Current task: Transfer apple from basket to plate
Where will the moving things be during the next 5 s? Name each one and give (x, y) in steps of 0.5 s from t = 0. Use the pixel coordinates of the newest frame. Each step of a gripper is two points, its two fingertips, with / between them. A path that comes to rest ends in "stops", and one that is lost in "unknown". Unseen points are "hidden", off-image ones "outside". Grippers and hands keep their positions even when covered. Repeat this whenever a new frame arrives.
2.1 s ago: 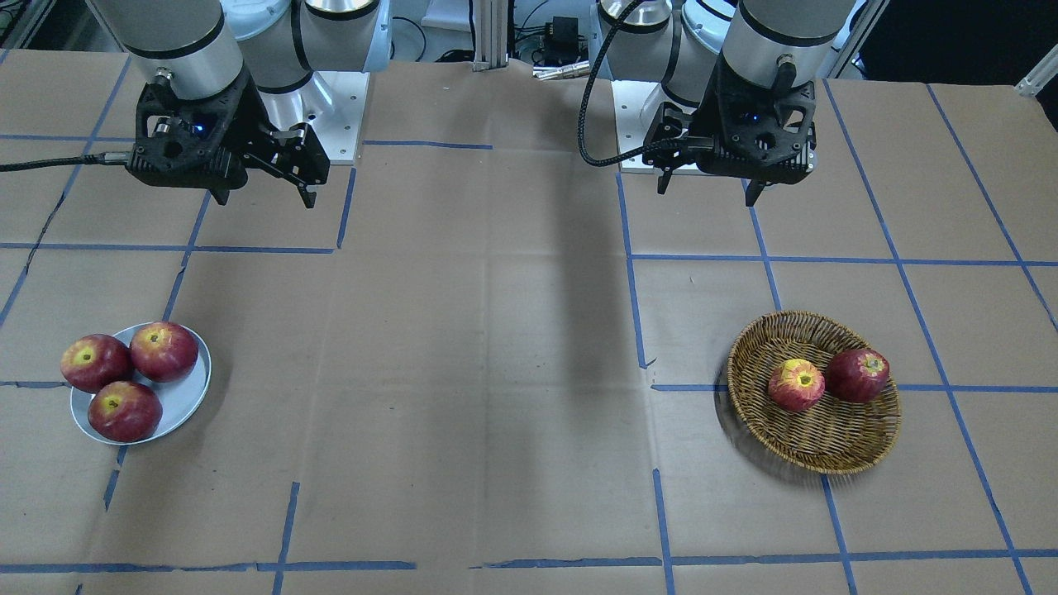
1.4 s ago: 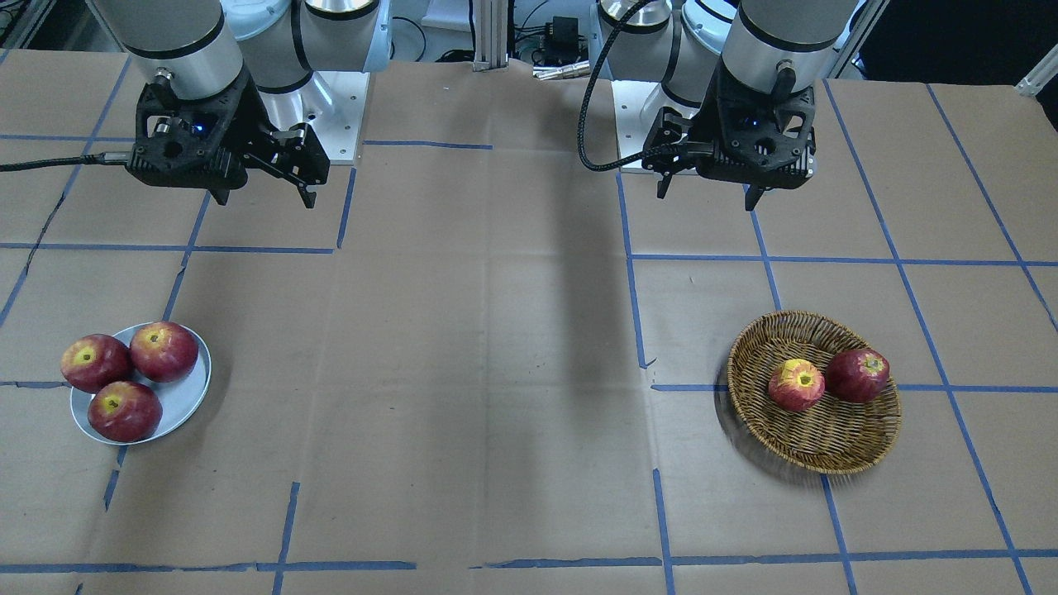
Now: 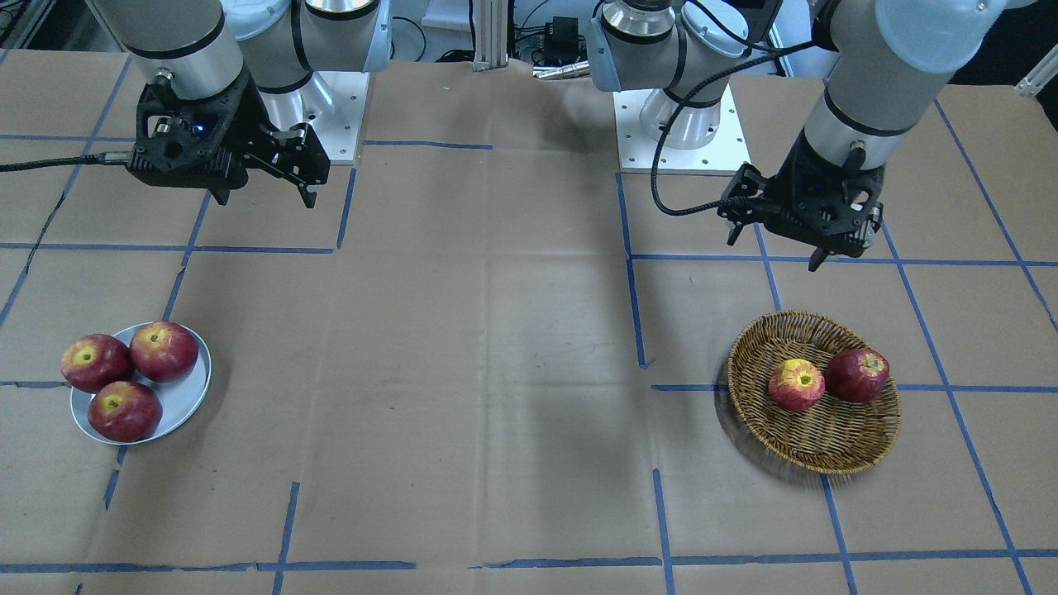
red-yellow apple: (795, 385) (795, 385) (795, 385) (795, 385) (795, 385) (795, 385) (775, 381) (745, 375) (705, 368) (608, 352) (536, 365)
robot's left gripper: (805, 266)/(732, 242) (824, 323)/(761, 294) (826, 378)/(767, 347) (826, 412)/(770, 376) (838, 408)/(784, 373) (825, 405)/(773, 371) (803, 401)/(765, 375) (800, 403)/(769, 385) (718, 376)/(682, 360) (601, 359)/(567, 347) (519, 383)/(486, 370)

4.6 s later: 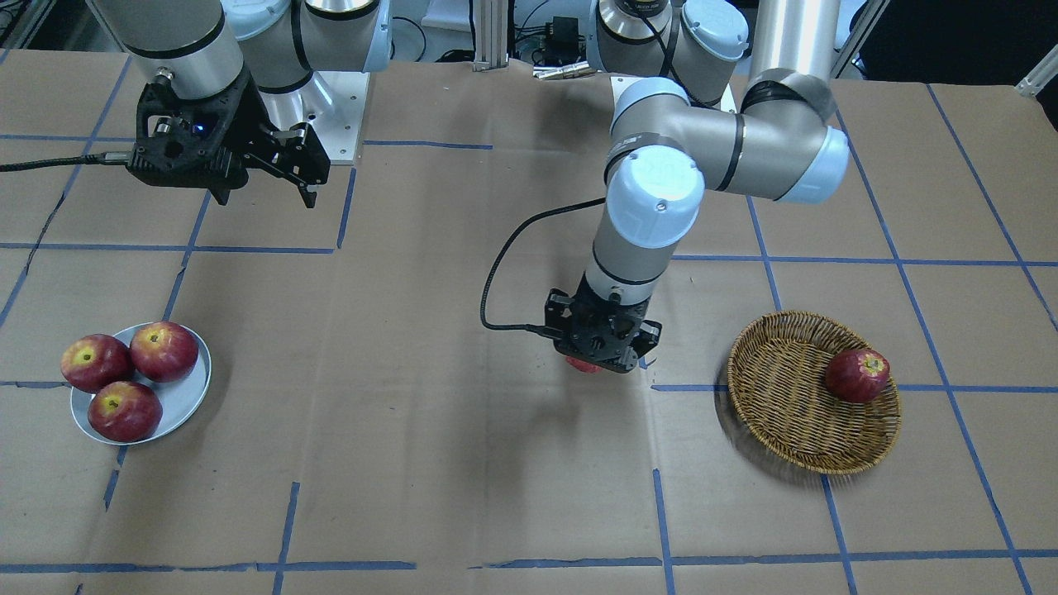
red-yellow apple: (585, 349) (521, 370) (479, 385) (483, 386) stops
robot's left gripper: (580, 363)/(546, 351) (507, 387)/(474, 375) (492, 400)/(461, 387) (498, 400)/(467, 387) (501, 400)/(468, 386) (512, 399)/(465, 378) (518, 395)/(462, 372) (595, 309)/(526, 289) (699, 214)/(623, 203) (745, 209)/(669, 204) (758, 210)/(682, 207)
robot's right gripper: (310, 203)/(230, 199) (310, 203)/(230, 199) (310, 203)/(230, 199) (309, 203)/(230, 199) (309, 203)/(230, 199) (310, 202)/(230, 199) (310, 203)/(230, 199) (310, 203)/(230, 199) (310, 205)/(230, 202) (320, 214)/(239, 210) (419, 282)/(340, 279)

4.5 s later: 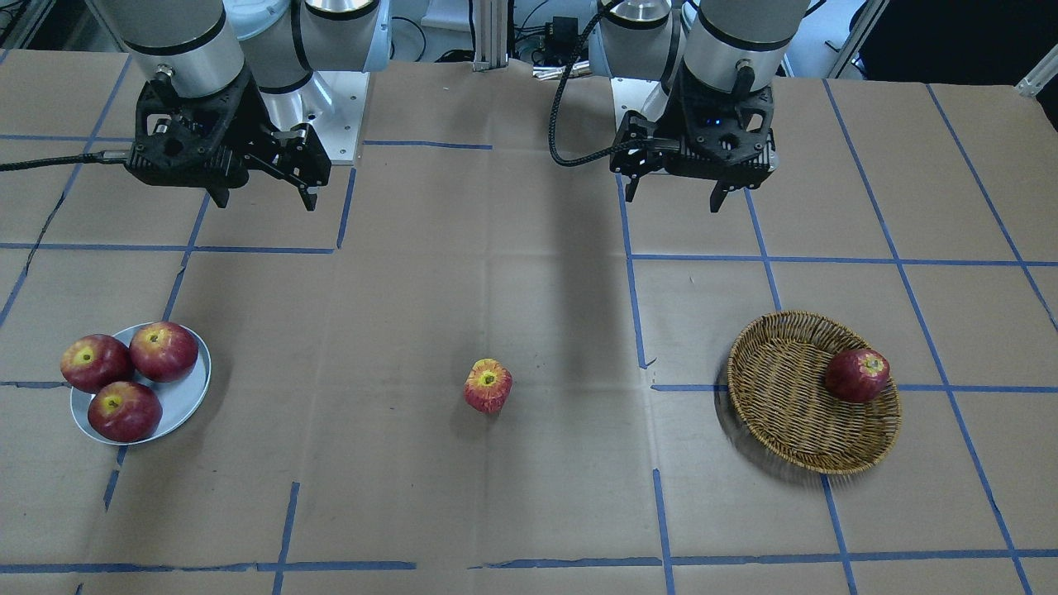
red-yellow apple: (488, 387) (488, 387) (488, 387) (488, 387) (488, 387) (488, 387) hidden hidden (283, 375) (214, 361) (101, 339)
robot's left gripper: (744, 209)/(668, 203) (757, 210)/(682, 207) (762, 214)/(686, 214) (757, 223)/(681, 216) (746, 224)/(671, 214) (739, 222)/(665, 212) (740, 221)/(665, 211) (739, 222)/(665, 212) (736, 231)/(662, 221) (723, 223)/(648, 211) (718, 225)/(644, 213)
robot's right gripper: (318, 213)/(238, 209) (413, 278)/(335, 275) (485, 345)/(414, 341) (510, 384)/(445, 381) (521, 392)/(461, 391) (516, 389)/(458, 391) (509, 391)/(463, 393) (501, 390)/(463, 392) (399, 383)/(355, 383) (199, 355)/(151, 356) (91, 334)/(46, 337)

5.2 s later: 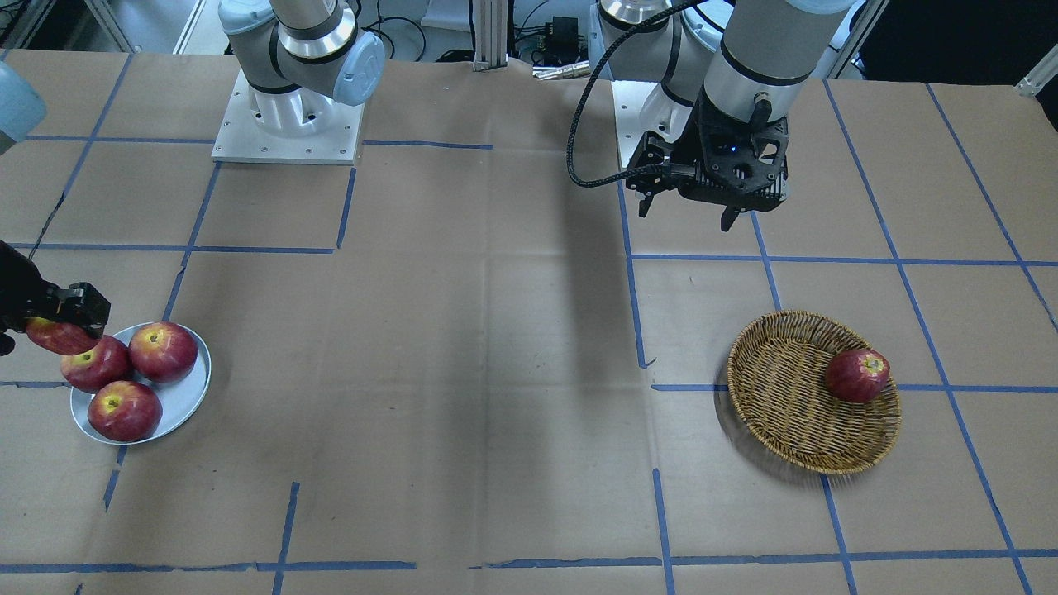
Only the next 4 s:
red-yellow apple: (61, 331) (87, 342) (100, 350) stops
robot's right gripper: (98, 333)/(55, 336) (130, 343)/(88, 346) (138, 357)/(96, 360) (139, 357)/(80, 361) (123, 346)/(47, 353) (170, 280)/(86, 292) (281, 210)/(198, 217) (300, 198)/(218, 203) (301, 199)/(219, 204)

